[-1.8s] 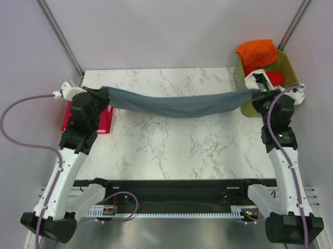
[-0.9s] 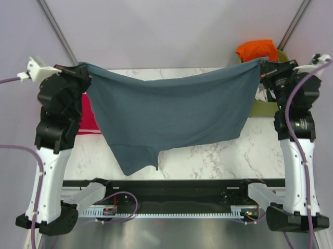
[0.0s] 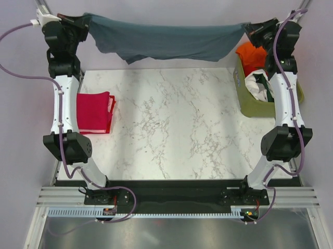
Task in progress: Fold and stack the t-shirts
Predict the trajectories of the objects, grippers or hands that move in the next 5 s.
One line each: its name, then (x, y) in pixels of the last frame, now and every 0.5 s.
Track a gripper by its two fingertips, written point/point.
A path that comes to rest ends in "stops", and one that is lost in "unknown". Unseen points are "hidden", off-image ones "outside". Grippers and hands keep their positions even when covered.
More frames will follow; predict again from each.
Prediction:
blue-grey t-shirt: (165, 42) (171, 90) (172, 100) (173, 107) (175, 114) (176, 119) stops
robot's left gripper: (90, 16)/(90, 16) (115, 95)/(115, 95) (113, 102)/(113, 102) (116, 120)/(116, 120) (116, 140)/(116, 140) (113, 147)/(113, 147) (108, 152)/(114, 141) (119, 124)/(128, 116) (128, 95)/(139, 90) (127, 89)/(137, 84) (127, 87)/(138, 82)
robot's right gripper: (244, 26)/(244, 26) (224, 89)/(224, 89) (226, 104)/(226, 104) (233, 112)/(233, 112) (233, 136)/(233, 136) (236, 144)/(236, 144) (240, 137)/(245, 144) (233, 112)/(238, 115) (220, 98)/(226, 100) (217, 83)/(223, 84) (220, 88)/(226, 89)

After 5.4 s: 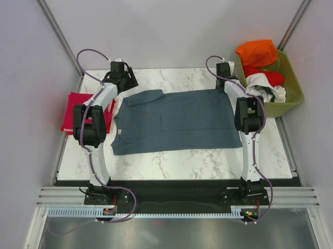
blue-grey t-shirt: (177, 121) (177, 121) (177, 121) (177, 121) (176, 121) (176, 121) (176, 122) (176, 124) (176, 127) (176, 131) (176, 131)
robot's left gripper: (127, 88)/(137, 84) (127, 93)/(136, 90) (127, 99)/(135, 96) (132, 96)/(133, 96) (132, 90)/(132, 90) (131, 85)/(131, 85) (130, 85)/(130, 85) (126, 92)/(126, 92) (123, 99)/(123, 99) (123, 112)/(123, 112) (125, 125)/(126, 124)
robot's right gripper: (222, 88)/(226, 89) (224, 89)/(224, 89) (224, 89)/(224, 89) (224, 89)/(224, 89) (225, 91)/(225, 91) (227, 86)/(227, 86) (229, 91)/(229, 91) (232, 95)/(232, 95) (234, 102)/(234, 102) (233, 112)/(233, 112) (233, 119)/(236, 122)

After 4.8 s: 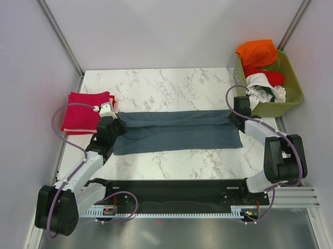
robot's left gripper: (124, 122)/(124, 122) (119, 127)/(122, 126) (121, 126)/(127, 123) (124, 115)/(130, 112) (127, 119)/(132, 116) (125, 121)/(130, 118) (124, 121)/(128, 118) (123, 121)/(128, 117) (122, 121)/(127, 118) (128, 119)/(132, 116) (128, 121)/(132, 118)
robot's right gripper: (232, 117)/(233, 118) (238, 118)/(243, 122) (190, 114)/(195, 115) (156, 115)/(160, 115) (151, 118)/(155, 119) (152, 123)/(153, 123) (157, 132)/(157, 132) (161, 140)/(165, 141) (150, 123)/(155, 123) (142, 128)/(147, 129) (144, 138)/(147, 139)

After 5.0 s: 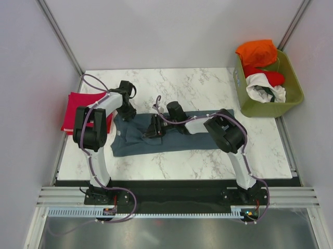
robot's left gripper: (128, 121)/(132, 118) (128, 120)/(133, 118) (123, 125)/(128, 121) (124, 136)/(131, 131) (124, 135)/(130, 131) (123, 137)/(129, 134) (122, 140)/(128, 136) (125, 137)/(125, 137) (125, 138)/(125, 138) (124, 144)/(126, 142) (126, 145)/(126, 145)
robot's right gripper: (144, 138)/(147, 139) (149, 145)/(151, 144) (155, 143)/(159, 141) (156, 147)/(162, 146) (158, 148)/(159, 148) (158, 148)/(159, 148) (158, 148)/(159, 148) (159, 148)/(159, 148) stops

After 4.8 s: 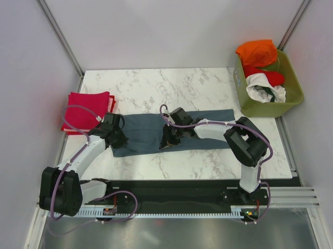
robot's left gripper: (126, 144)/(126, 144) (129, 146)/(129, 146) (129, 150)/(129, 150) (129, 150)/(129, 150) (129, 150)/(129, 150) (131, 155)/(131, 155) (127, 161)/(134, 156) (123, 142)/(123, 142) (129, 129)/(129, 129) (137, 121)/(137, 121) (145, 108)/(145, 108)
robot's right gripper: (160, 148)/(161, 148) (162, 145)/(163, 146) (159, 147)/(164, 147) (158, 150)/(162, 150) (161, 150)/(161, 150) (165, 147)/(165, 147) (166, 145)/(171, 146) (184, 129)/(184, 129) (210, 135)/(210, 135) (212, 138)/(212, 138) (204, 145)/(204, 145)

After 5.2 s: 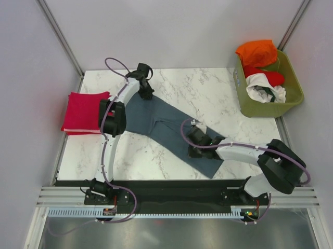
blue-grey t-shirt: (169, 128) (170, 132) (170, 132) (170, 132) (170, 132) (176, 124) (182, 118) stops
robot's left gripper: (151, 99)/(151, 99) (171, 91)/(171, 91) (168, 89)/(169, 88) (148, 89)/(149, 88) (141, 104)/(142, 104) (143, 124)/(144, 123) (149, 132)/(156, 129) (156, 145)/(162, 144) (158, 158)/(162, 157) (160, 163)/(161, 163) (162, 163)/(162, 163)
robot's right gripper: (189, 154)/(189, 154) (165, 141)/(165, 141) (182, 93)/(187, 95) (175, 94)/(180, 96) (174, 94)/(176, 95) (196, 87)/(196, 88) (196, 89)/(204, 93) (199, 128)/(207, 130) (204, 157)/(212, 158) (205, 164)/(206, 164) (205, 157)/(205, 157)

